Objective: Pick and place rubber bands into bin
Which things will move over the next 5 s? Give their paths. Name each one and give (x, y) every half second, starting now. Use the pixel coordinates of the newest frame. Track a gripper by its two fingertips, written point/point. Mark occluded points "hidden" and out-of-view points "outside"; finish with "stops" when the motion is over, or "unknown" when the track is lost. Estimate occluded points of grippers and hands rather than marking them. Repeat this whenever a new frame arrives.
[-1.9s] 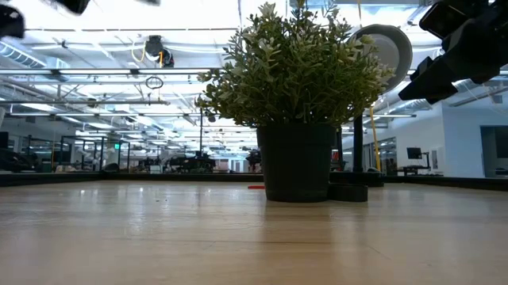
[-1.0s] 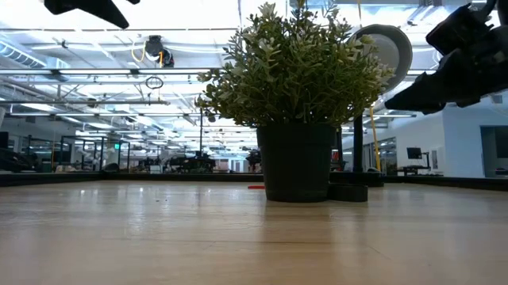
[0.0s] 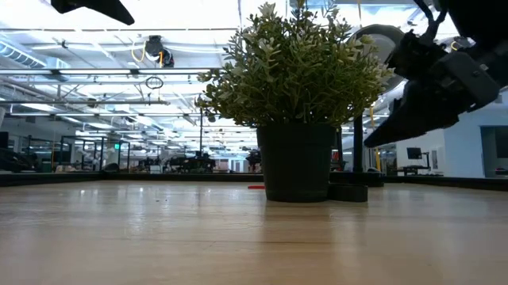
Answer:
wide black rubber band: (344, 192) (344, 192) (344, 192) (344, 192) (344, 192) (344, 192) (344, 192) (347, 191) (349, 190) (350, 190) (368, 170)
robot's right gripper: (364, 139)/(362, 142) (362, 144)/(360, 148) (361, 134)/(355, 142) (350, 144)/(348, 148) (346, 157)/(346, 160) (345, 156)/(346, 160) (343, 167)/(345, 169) (333, 189)/(337, 189) (336, 195)/(339, 195) (338, 196)/(338, 196) (355, 165)/(355, 165)

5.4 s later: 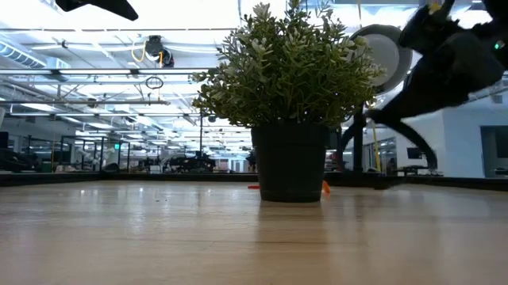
wide black rubber band: (385, 150) (396, 123) (395, 63) (389, 8) hidden hidden hidden hidden hidden (193, 12) (152, 21)
robot's left gripper: (138, 19)/outside (139, 18)/outside (139, 18)/outside outside outside outside outside outside outside outside outside
robot's right gripper: (369, 121)/(369, 121) (373, 87)/(373, 87) (378, 32)/(378, 32) outside outside outside outside outside outside outside outside

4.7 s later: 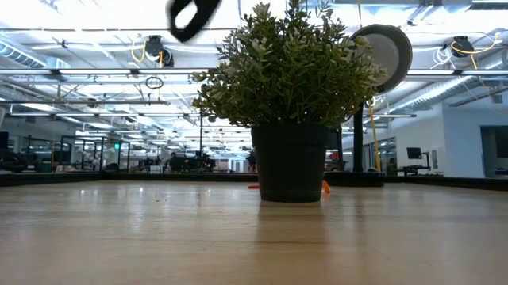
wide black rubber band: (193, 12) (125, 27) (58, 42) (12, 63) hidden hidden hidden hidden hidden hidden hidden
robot's left gripper: outside outside outside outside outside outside outside outside outside (73, 29)/(68, 8) (120, 38)/(124, 23)
robot's right gripper: outside (367, 17)/(355, 34) (392, 69)/(380, 82) (395, 79)/(384, 92) (398, 81)/(386, 93) (397, 80)/(386, 93) (391, 70)/(380, 85) (392, 70)/(380, 85) (392, 70)/(380, 85) (393, 72)/(380, 84) (378, 116)/(370, 120)

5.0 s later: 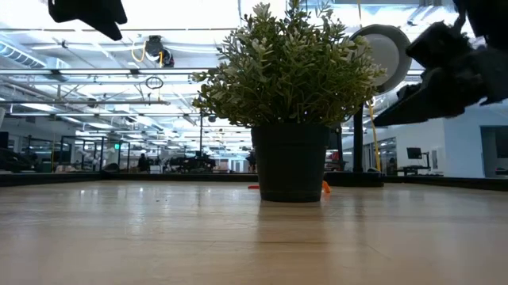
orange rubber band: (320, 188) (320, 188) (320, 188) (320, 188) hidden hidden hidden (384, 154) (393, 70) (375, 3) hidden
robot's left gripper: (120, 38)/(124, 23) (129, 45)/(135, 31) (131, 45)/(137, 31) (130, 45)/(137, 31) (130, 44)/(136, 29) (130, 44)/(136, 29) (132, 42)/(139, 27) (136, 39)/(142, 22) (136, 39)/(142, 23) outside outside
robot's right gripper: (378, 116)/(370, 120) (361, 120)/(357, 123) (338, 154)/(334, 152) (325, 171)/(323, 167) (317, 192)/(315, 187) (318, 192)/(317, 190) (326, 187)/(326, 187) (384, 153)/(384, 153) (389, 54)/(389, 54) outside outside

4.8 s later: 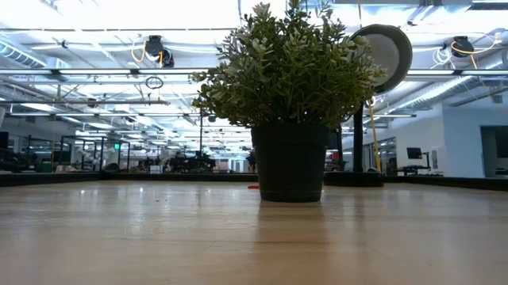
robot's left gripper: outside outside outside outside outside outside (38, 2)/(38, 1) outside outside outside outside
robot's right gripper: outside outside outside outside outside outside/(365, 20) (413, 76)/(393, 90) (424, 110)/(404, 120) (419, 103)/(399, 115) (419, 103)/(399, 115) (420, 83)/(401, 97)

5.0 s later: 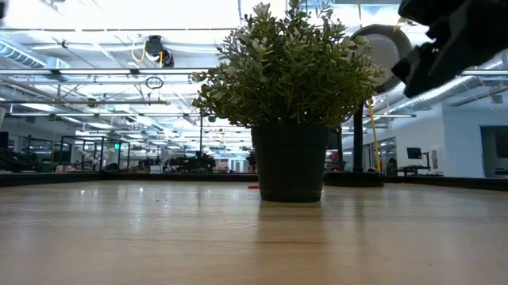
robot's left gripper: outside (86, 7)/outside (112, 12)/outside (157, 46)/(167, 31) (192, 48)/(198, 32) (198, 53)/(202, 40) (200, 57)/(204, 46) (201, 58)/(204, 50) (221, 66)/(223, 58) (228, 64)/(232, 58) (222, 68)/(228, 62)
robot's right gripper: (420, 83)/(401, 97) (381, 96)/(370, 100) (376, 102)/(367, 106) (341, 11)/(333, 20) (285, 31)/(285, 34) (252, 41)/(255, 47) (252, 45)/(255, 50) (253, 47)/(256, 52) (254, 48)/(258, 53) (253, 53)/(257, 56) (258, 72)/(259, 75)

